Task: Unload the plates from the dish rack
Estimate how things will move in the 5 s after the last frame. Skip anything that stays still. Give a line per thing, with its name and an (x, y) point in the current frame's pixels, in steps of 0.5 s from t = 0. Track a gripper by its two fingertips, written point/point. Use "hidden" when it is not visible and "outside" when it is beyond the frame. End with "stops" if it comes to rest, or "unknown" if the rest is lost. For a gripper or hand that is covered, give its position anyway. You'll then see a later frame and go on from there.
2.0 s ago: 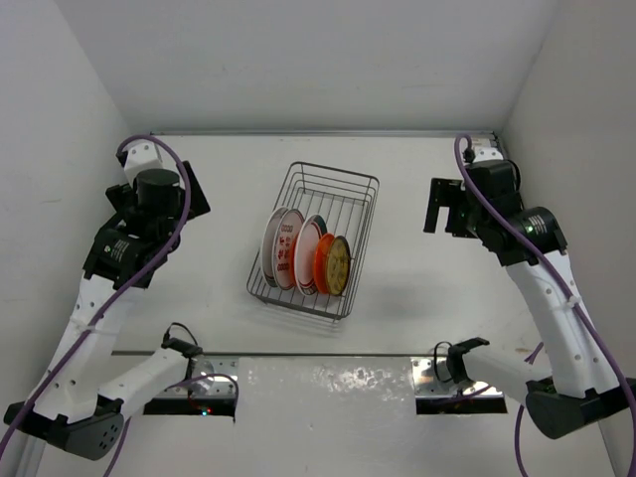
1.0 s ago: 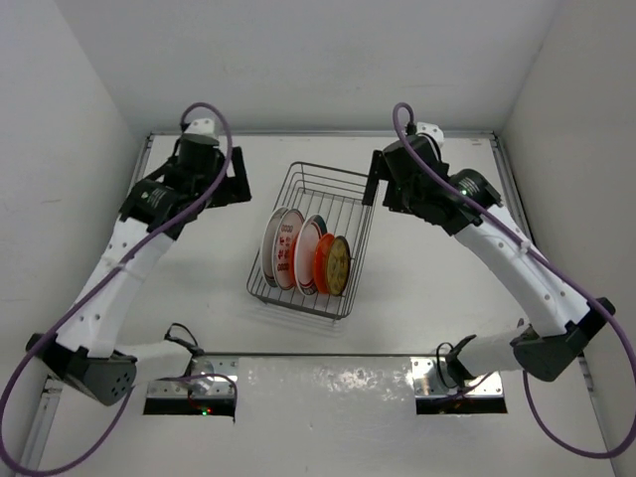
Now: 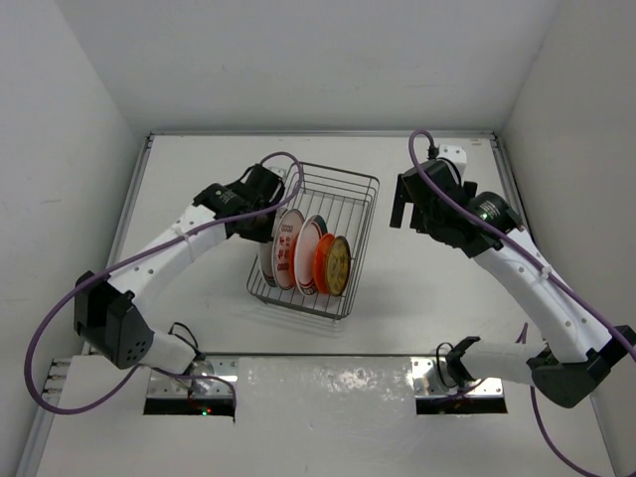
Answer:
white plate with green and red rim: (273, 247) (259, 197) (230, 187) (238, 191) (238, 193) (243, 187) (241, 190) (237, 195) stops
white plate with red characters: (288, 249) (291, 249) (288, 249) (287, 249) (287, 249) (287, 249) (287, 249) (284, 248) (276, 231) (253, 173) (228, 181)
robot's left gripper: (264, 238)/(267, 238) (245, 189)/(248, 189) (199, 170)/(201, 169) (207, 207)/(222, 195) (223, 158)/(258, 145) (248, 194)/(283, 192) (259, 223)/(283, 227) (273, 235)/(278, 236) (259, 218)/(262, 219) (227, 160)/(229, 160) (205, 183)/(206, 182)
robot's right gripper: (402, 213)/(446, 218) (403, 213)/(447, 217) (395, 210)/(439, 213) (393, 228)/(436, 229) (393, 232)/(435, 231) (385, 234)/(426, 232) (380, 235)/(420, 233) (378, 240)/(417, 241) (378, 239)/(418, 241) (377, 239)/(416, 241) (375, 246)/(413, 247)

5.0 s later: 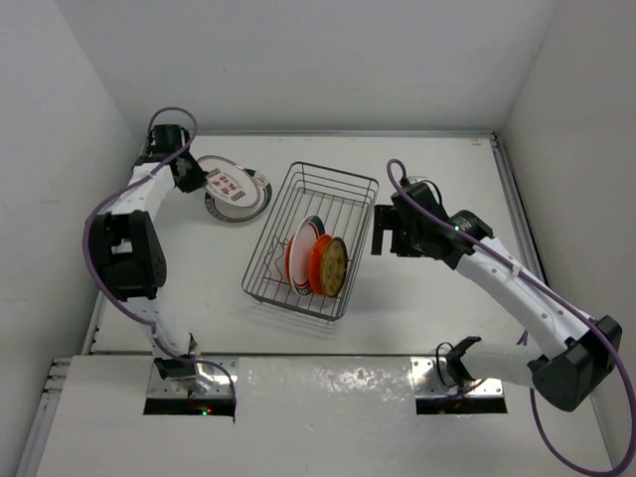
white plate with red characters: (228, 181) (239, 194) (247, 192) stops
white plate with green and red rim: (307, 255) (307, 255) (307, 255) (307, 255) (306, 255) (304, 223) (263, 179) (216, 172) (243, 190) stops
robot's left gripper: (205, 183)/(206, 182) (202, 201)/(227, 181) (237, 175)/(275, 170) (279, 212)/(307, 219) (288, 233)/(298, 236) (290, 205)/(291, 206) (242, 154)/(244, 154) (203, 183)/(204, 182) (213, 204)/(234, 183) (227, 229)/(255, 214) (200, 206)/(231, 188)
robot's right gripper: (375, 246)/(413, 247) (381, 247)/(420, 247) (383, 248)/(422, 246) (382, 251)/(421, 248) (384, 252)/(423, 249) (386, 253)/(426, 250) (384, 248)/(424, 246) (374, 246)/(413, 243) (367, 249)/(404, 247) (322, 242)/(346, 245) (325, 247)/(342, 249)

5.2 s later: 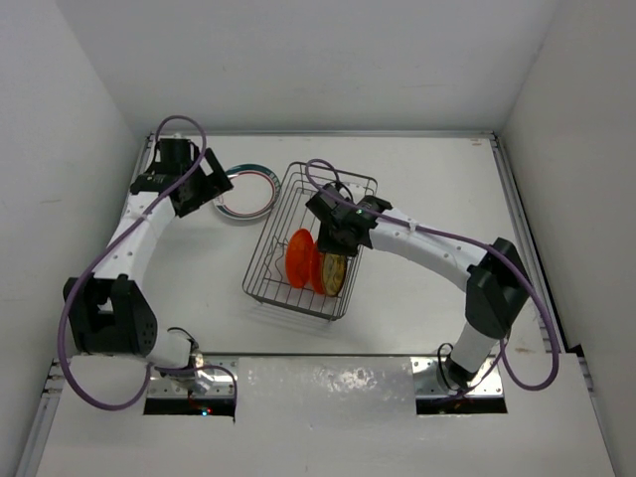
yellow patterned plate: (334, 266) (337, 263) (390, 228) (429, 225) (430, 231) stops
orange plate: (321, 264) (326, 263) (327, 263) (327, 263) (327, 263) (327, 263) (323, 252) (386, 208) (431, 207) (432, 224) (429, 230)
robot's left gripper: (199, 205)/(230, 187) (196, 215)/(229, 198) (205, 209)/(241, 197) (201, 208)/(239, 198) (194, 211)/(232, 201) (193, 211)/(231, 202) (194, 214)/(232, 205) (195, 214)/(233, 205) (196, 215)/(234, 206) (198, 215)/(236, 206) (176, 194)/(215, 180)
robot's right gripper: (324, 249)/(338, 251) (328, 248)/(330, 248) (392, 193)/(394, 194) (410, 210)/(424, 212) (324, 214)/(348, 215) (317, 239)/(336, 241) (313, 244)/(315, 244) (362, 192)/(363, 192) (428, 200)/(429, 200) (410, 181)/(441, 184) (294, 218)/(327, 216)

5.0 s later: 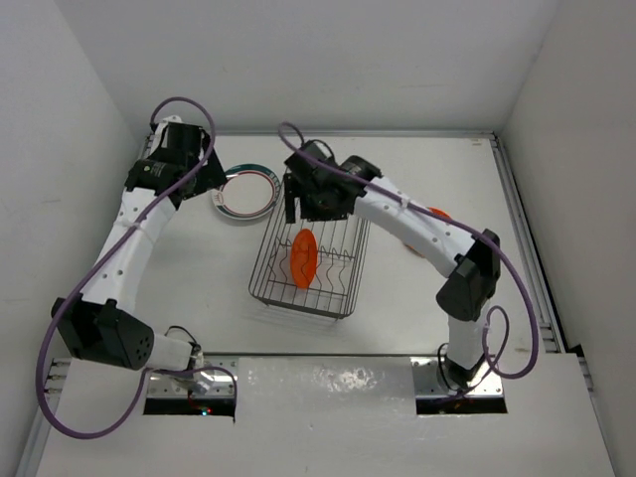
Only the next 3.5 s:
orange plate: (303, 258) (303, 258) (305, 239) (359, 198) (425, 202) (428, 228) stops
robot's left gripper: (176, 194)/(215, 179) (155, 197)/(194, 177) (159, 200)/(199, 182) (159, 199)/(199, 181) (164, 199)/(204, 184) (171, 205)/(211, 193) (158, 171)/(199, 155) (134, 200)/(174, 176)
robot's right gripper: (294, 218)/(327, 216) (294, 246)/(307, 245) (287, 244)/(289, 244) (357, 166)/(358, 166) (424, 207)/(426, 208) (404, 200)/(436, 203) (444, 185)/(488, 191) (469, 220)/(517, 226)

